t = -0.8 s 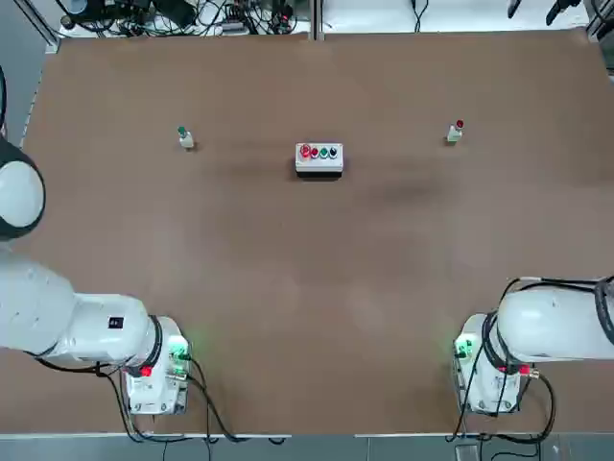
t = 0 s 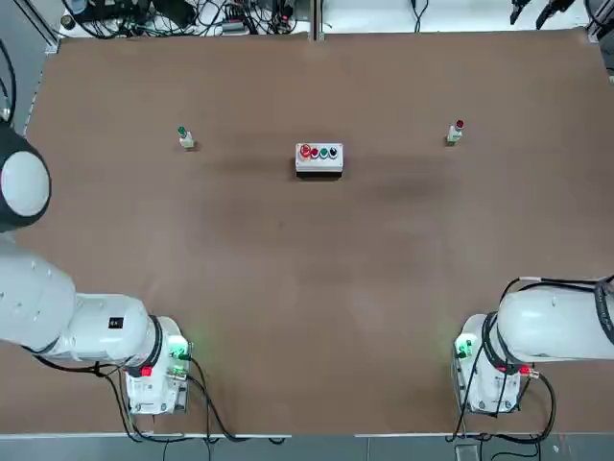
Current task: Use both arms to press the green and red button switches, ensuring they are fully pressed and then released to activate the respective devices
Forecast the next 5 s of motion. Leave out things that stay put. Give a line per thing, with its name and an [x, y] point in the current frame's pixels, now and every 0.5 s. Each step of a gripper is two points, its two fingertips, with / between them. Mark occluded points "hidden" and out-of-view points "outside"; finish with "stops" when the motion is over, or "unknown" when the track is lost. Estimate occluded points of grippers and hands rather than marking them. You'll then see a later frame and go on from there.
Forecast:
left gripper: outside outside [155, 89]/[163, 89] [168, 111]/[172, 111] [174, 122]/[178, 121] [180, 132]/[183, 131] stops
right gripper: [511, 24]/[537, 29] [504, 44]/[516, 46] [491, 64]/[494, 65] [474, 83]/[477, 84] [471, 92]/[474, 93] [468, 101]/[471, 102] [466, 106]/[469, 107] [464, 110]/[467, 111] stops

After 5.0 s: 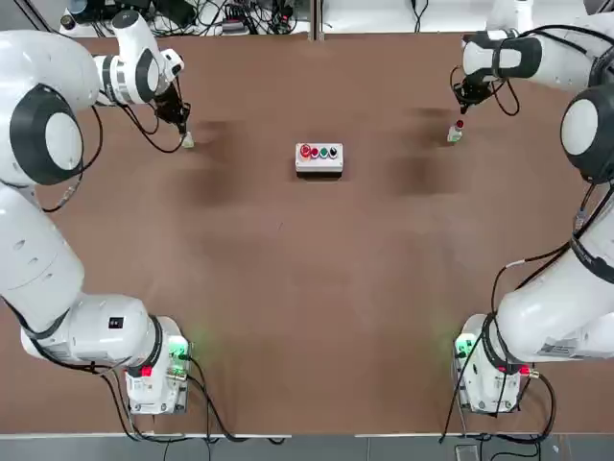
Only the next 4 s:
left gripper: [181, 134]/[184, 134] [180, 130]/[183, 129] [168, 110]/[177, 108] [148, 79]/[168, 78] outside outside outside outside outside
right gripper: [461, 113]/[464, 114] [460, 116]/[463, 117] [460, 115]/[463, 116] [462, 110]/[465, 111] [467, 97]/[476, 99] [474, 79]/[495, 81] [482, 60]/[513, 63] [494, 41]/[530, 46] [508, 22]/[546, 28]

